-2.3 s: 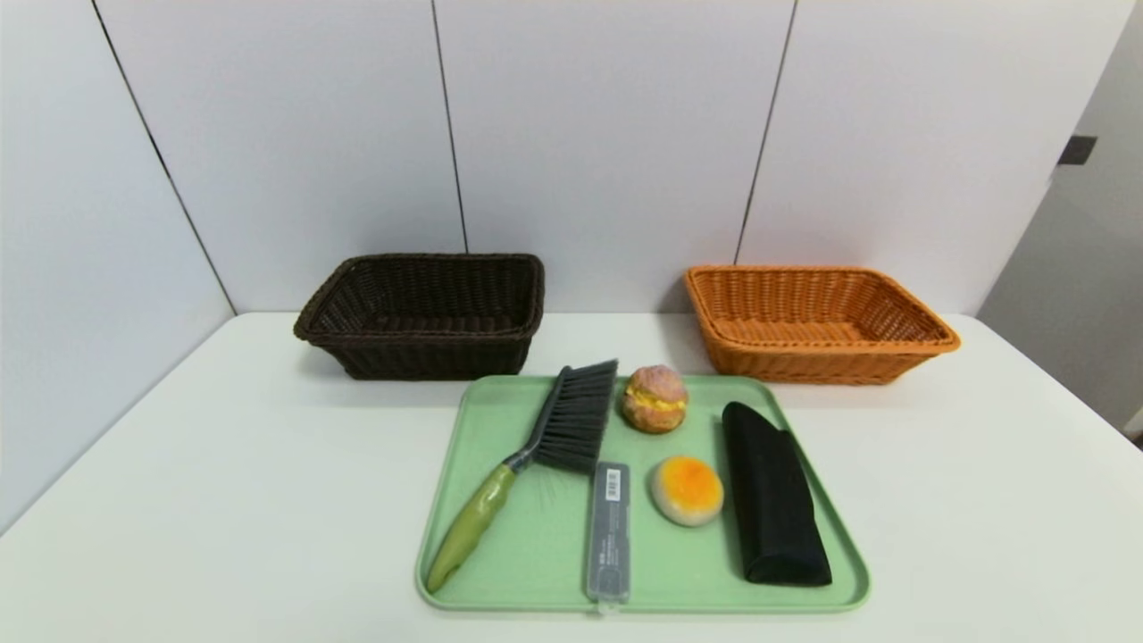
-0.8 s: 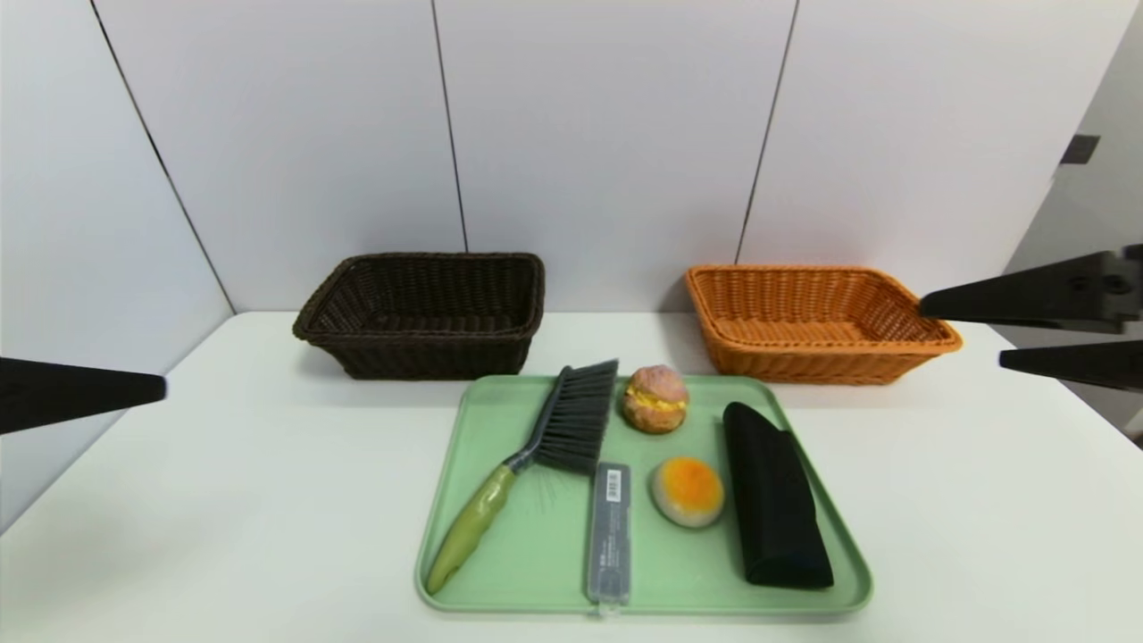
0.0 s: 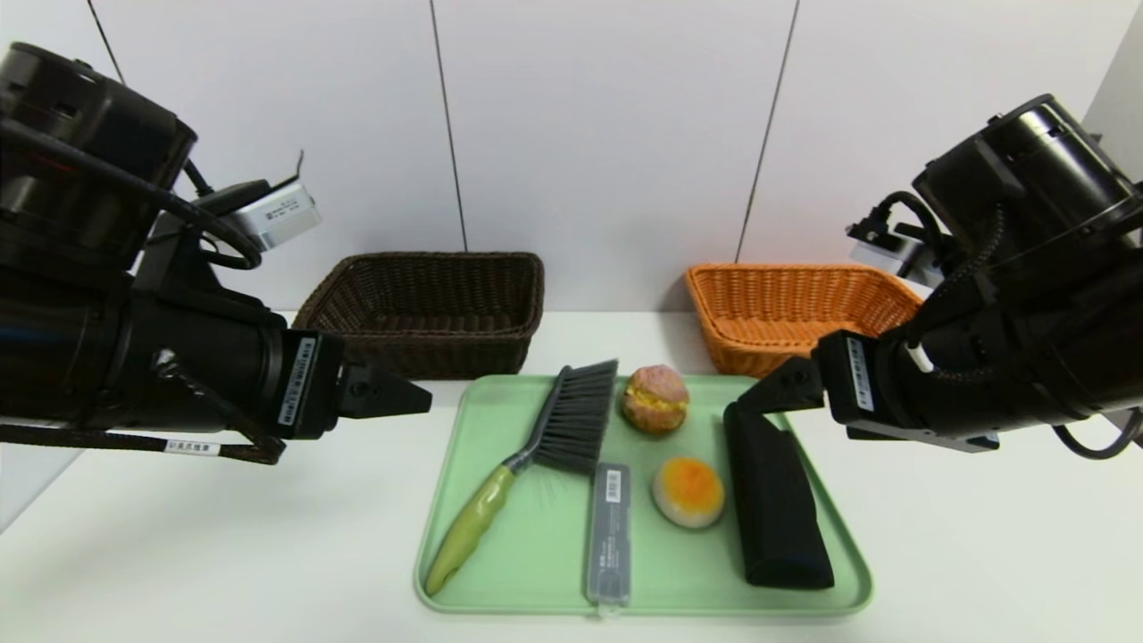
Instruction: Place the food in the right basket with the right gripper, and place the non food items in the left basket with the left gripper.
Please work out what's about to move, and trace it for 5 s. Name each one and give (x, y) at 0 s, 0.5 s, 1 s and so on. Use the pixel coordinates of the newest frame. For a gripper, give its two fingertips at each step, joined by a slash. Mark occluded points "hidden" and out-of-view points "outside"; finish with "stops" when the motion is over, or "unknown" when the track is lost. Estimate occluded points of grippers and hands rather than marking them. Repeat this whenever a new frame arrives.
cream puff with yellow filling: (654, 398) (654, 398) (654, 398) (654, 398) (654, 398) (652, 397) (652, 397) (659, 402) (655, 398) (669, 380) (696, 328)
robot's left gripper: (332, 391)/(430, 401) (337, 400)/(436, 409) (320, 414)/(419, 425) (302, 429)/(402, 442) (295, 432)/(395, 446) (285, 444)/(386, 460) (275, 456)/(375, 475) (271, 461)/(371, 480) (256, 479)/(357, 501) (240, 491)/(340, 515) (236, 492)/(337, 518)
robot's right gripper: (738, 408)/(840, 428) (649, 356)/(745, 395) (621, 360)/(702, 407) (626, 376)/(705, 419) (637, 379)/(715, 418) (634, 372)/(708, 413) (630, 376)/(703, 415) (644, 388)/(686, 410) (648, 370)/(684, 389) (674, 358)/(698, 373) (687, 332)/(708, 345)

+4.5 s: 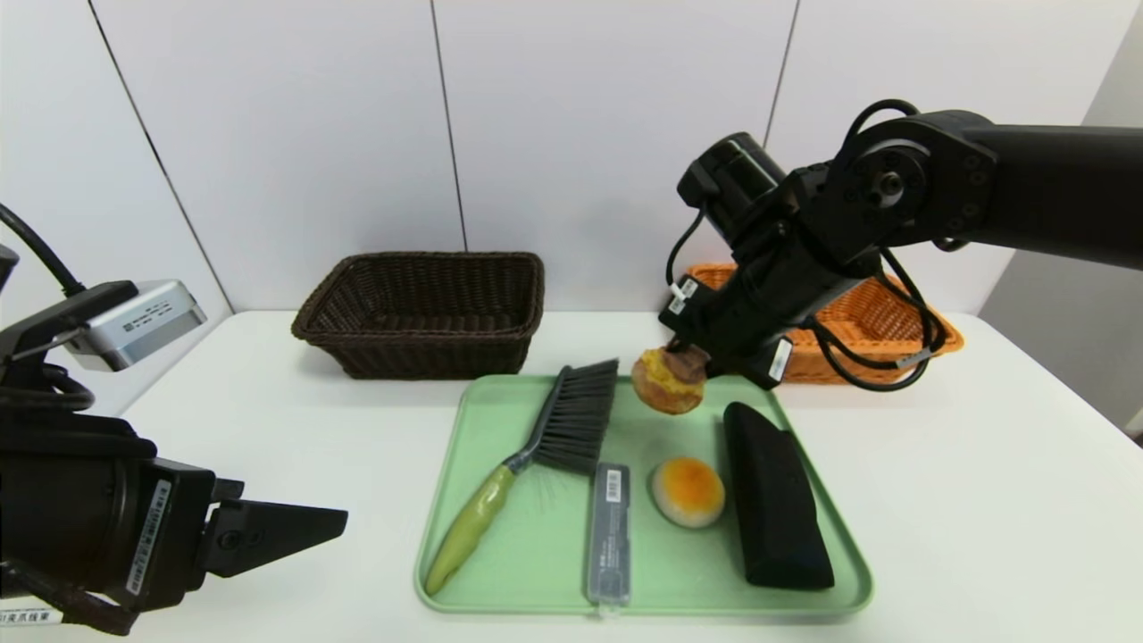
cream puff with yellow filling: (670, 379) (698, 324) (749, 281) (804, 281) (803, 305) (803, 316) stops
robot's left gripper: (239, 491)/(340, 516) (237, 492)/(337, 518) (238, 494)/(338, 519) (246, 490)/(346, 515) (252, 492)/(351, 517) (253, 493)/(352, 518) (250, 495)/(350, 519) (245, 506)/(345, 531) (234, 512)/(334, 534) (224, 522)/(324, 546) (220, 528)/(320, 552)
robot's right gripper: (675, 357)/(698, 372) (690, 325)/(710, 339) (778, 240)/(792, 254) (818, 273)/(829, 284) (814, 302)/(824, 312) (803, 292)/(836, 322) (815, 235)/(862, 280) (831, 219)/(904, 276) (794, 355)/(894, 408) (776, 453)/(892, 489) (719, 430)/(823, 481)

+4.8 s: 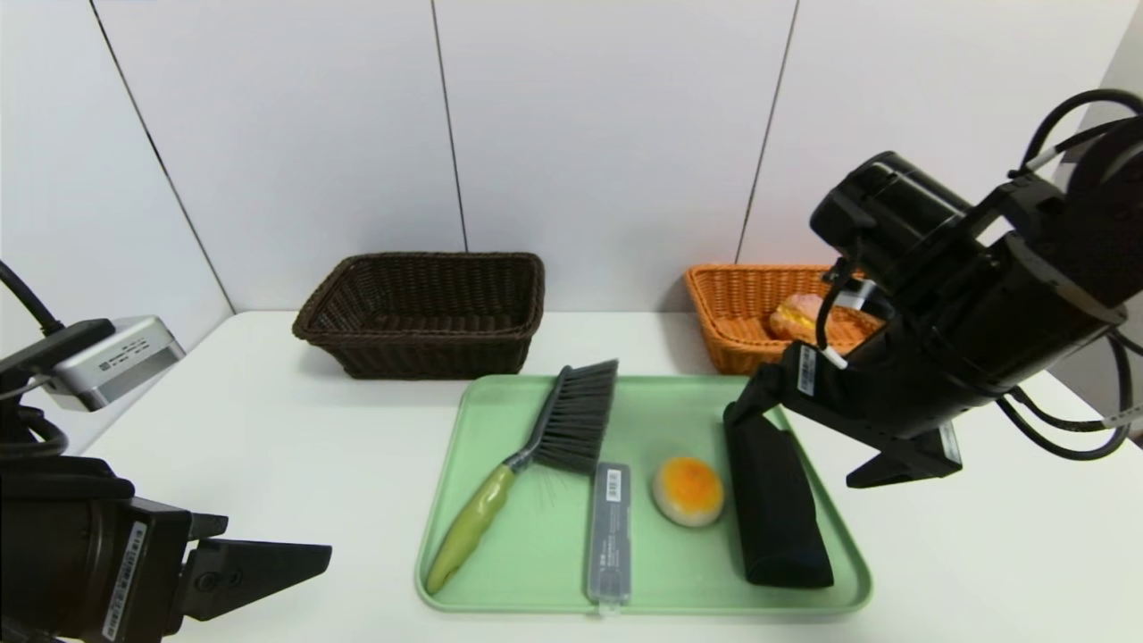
black glasses pouch: (775, 498) (775, 498) (775, 498) (775, 498) (771, 496) (766, 493) (765, 483) (767, 437) (722, 306) (636, 205) (548, 159)
robot's left gripper: (223, 524)/(324, 548) (216, 533)/(316, 559) (214, 537)/(314, 563) (213, 537)/(313, 564) (215, 538)/(315, 565) (214, 541)/(315, 568) (213, 545)/(314, 573) (214, 545)/(315, 573) (214, 547)/(315, 575) (219, 537)/(319, 562) (226, 449)/(331, 453)
robot's right gripper: (735, 429)/(843, 476) (724, 445)/(828, 492) (729, 456)/(832, 502) (733, 464)/(833, 509) (726, 471)/(824, 515) (748, 482)/(791, 502) (758, 479)/(788, 492) (768, 435)/(795, 448) (720, 301)/(741, 316) (610, 178)/(627, 195) (542, 179)/(560, 189)

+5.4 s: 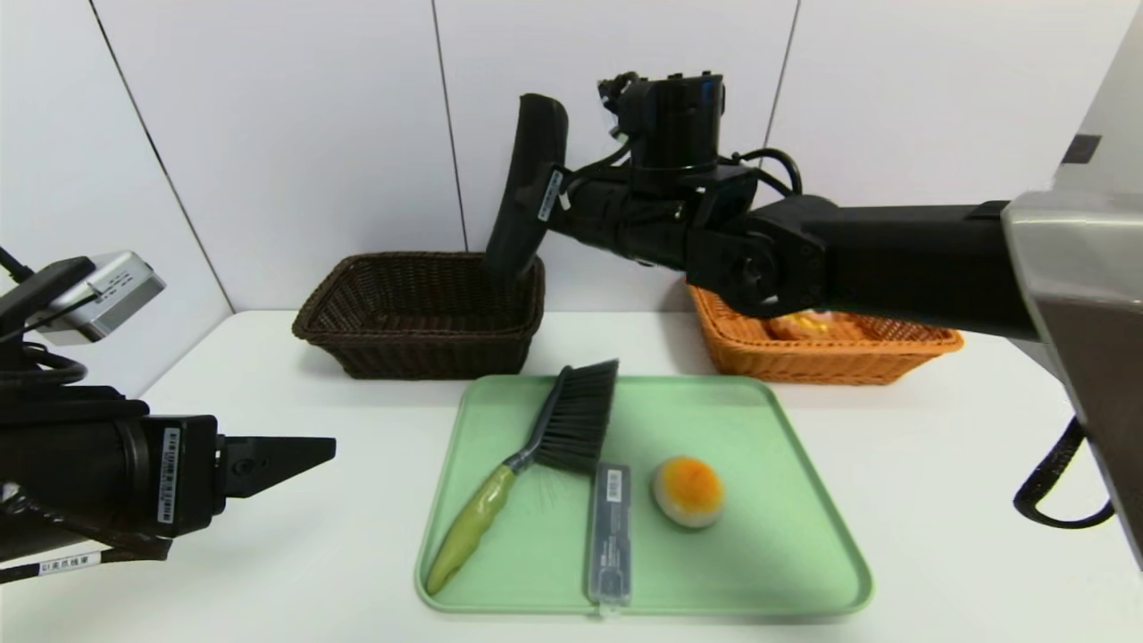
black glasses pouch: (527, 189) (512, 193) (509, 244) (505, 279) (504, 291) stops
robot's left gripper: (223, 443)/(329, 444) (223, 450)/(328, 451) (217, 459)/(323, 460) (218, 471)/(323, 474) (212, 465)/(317, 467) (226, 436)/(328, 438) (251, 442)/(351, 453) (269, 466)/(367, 499) (272, 470)/(371, 495) (250, 487)/(350, 512) (249, 489)/(348, 513)
robot's right gripper: (525, 196)/(542, 202) (515, 195)/(531, 200) (512, 235)/(528, 237) (495, 241)/(541, 245) (491, 200)/(554, 206) (555, 93)/(634, 125) (645, 214)/(737, 249) (764, 421)/(871, 439) (745, 450)/(852, 469) (692, 443)/(795, 456) (669, 451)/(772, 457)

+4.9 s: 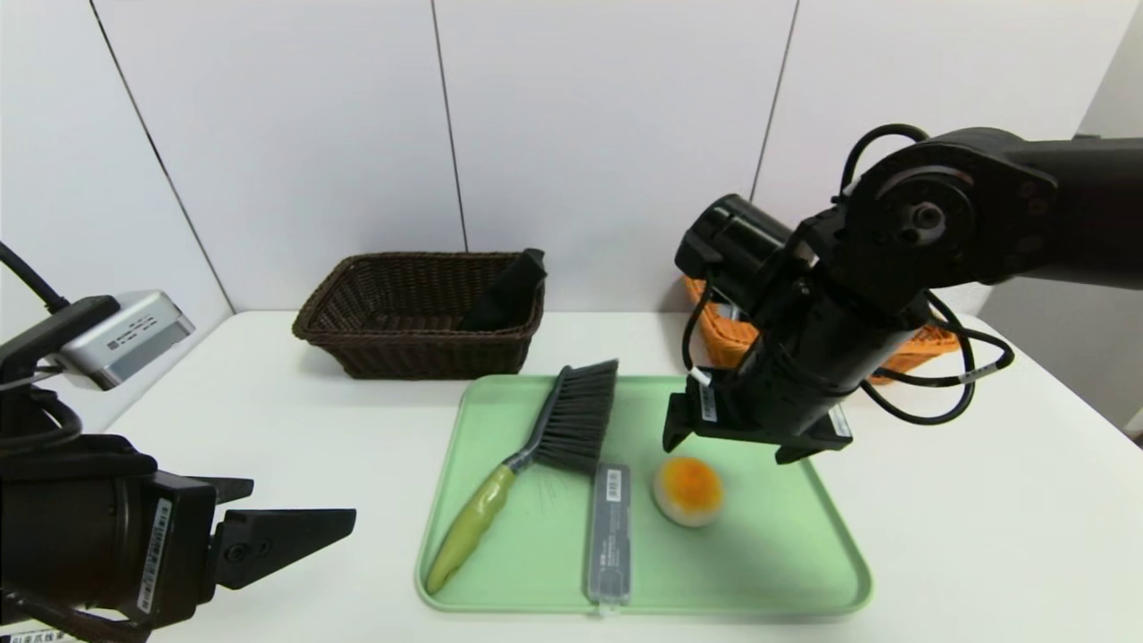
round orange-topped pastry: (688, 489) (688, 489) (688, 489) (688, 490) (692, 493) (699, 438) (713, 329) (728, 319) (742, 308) (741, 309) (729, 318)
robot's left gripper: (249, 488)/(349, 513) (247, 489)/(347, 514) (245, 490)/(345, 516) (243, 489)/(342, 515) (233, 497)/(332, 525) (224, 509)/(323, 538) (216, 511)/(315, 540) (220, 511)/(319, 540) stops
robot's right gripper: (674, 451)/(778, 457) (655, 468)/(755, 470) (652, 478)/(750, 479) (671, 486)/(738, 487) (702, 492)/(705, 492) (708, 457)/(711, 457) (752, 256)/(754, 257) (807, 238)/(809, 238) (771, 294)/(772, 295) (745, 301)/(780, 313) (752, 244)/(808, 265)

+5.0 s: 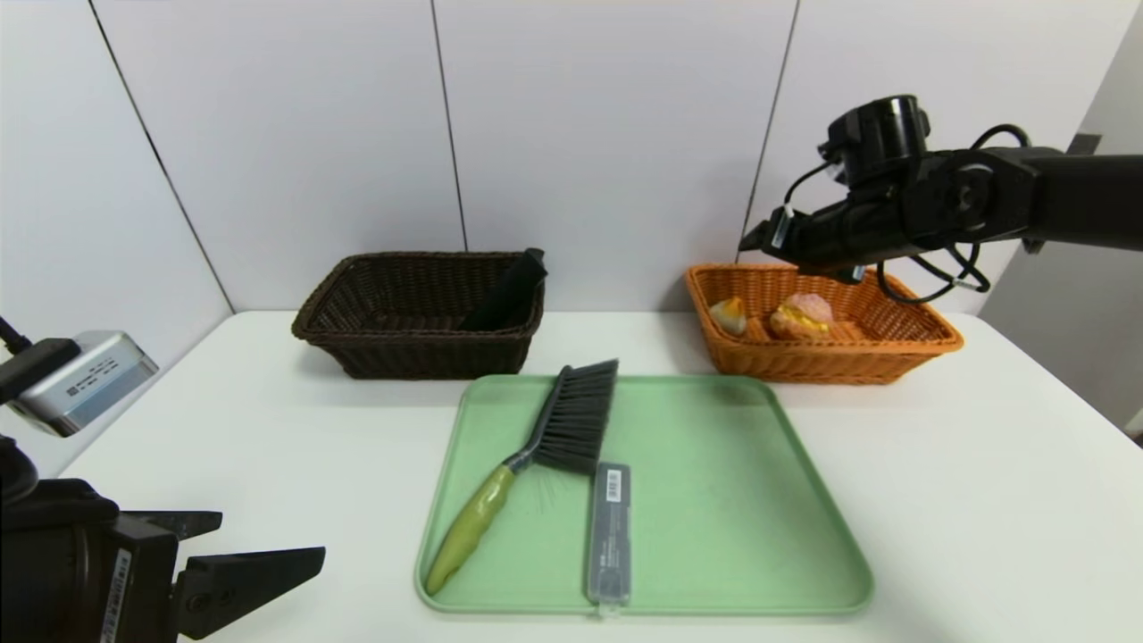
robot's left gripper: (219, 519)/(319, 548) (249, 468)/(349, 489) (337, 438)/(432, 470) (403, 450)/(497, 484) (429, 468)/(520, 504) (451, 491)/(538, 531) (464, 492)/(549, 531) (466, 491)/(548, 530) (454, 493)/(534, 536) stops
robot's right gripper: (752, 244)/(808, 265) (820, 279)/(906, 300) (908, 388)/(1001, 378) (961, 414)/(1070, 401) (935, 416)/(1035, 413) (929, 432)/(1030, 428) (929, 441)/(1030, 437) (928, 447)/(1028, 442) (929, 453)/(1030, 448) stops

